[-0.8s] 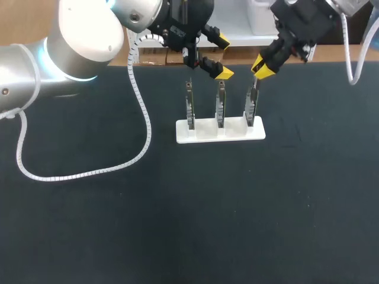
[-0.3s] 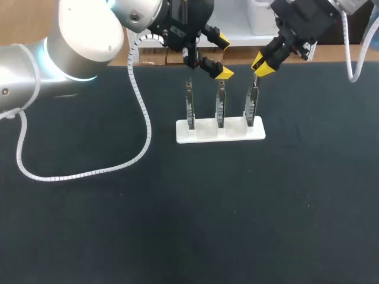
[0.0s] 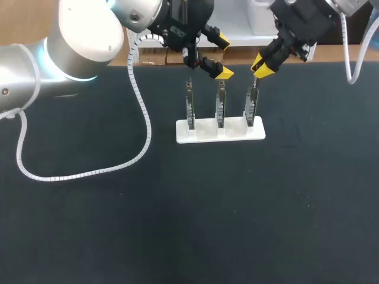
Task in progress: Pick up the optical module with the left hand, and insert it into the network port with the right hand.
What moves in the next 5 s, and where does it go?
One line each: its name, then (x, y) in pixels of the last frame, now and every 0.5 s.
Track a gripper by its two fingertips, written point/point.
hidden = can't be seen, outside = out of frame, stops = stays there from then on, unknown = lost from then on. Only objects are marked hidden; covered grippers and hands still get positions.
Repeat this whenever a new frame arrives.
robot's right gripper: (256, 74)/(254, 71) (255, 72)/(253, 68) (255, 72)/(253, 68) (256, 74)/(254, 70) (254, 76)/(253, 72) (256, 79)/(254, 75) (255, 81)/(253, 77) (256, 85)/(249, 70) (261, 79)/(250, 55) (258, 71)/(253, 61) (256, 68)/(256, 68)

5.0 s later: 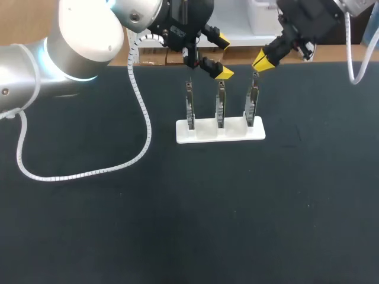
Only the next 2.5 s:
small silver optical module: (254, 81) (254, 81) (254, 82) (254, 84) (253, 88) (253, 89)
robot's right gripper: (256, 68)/(256, 68) (257, 74)/(257, 74) (255, 70)/(255, 69) (253, 76)/(253, 75) (253, 79)/(253, 79) (252, 79)/(252, 79)

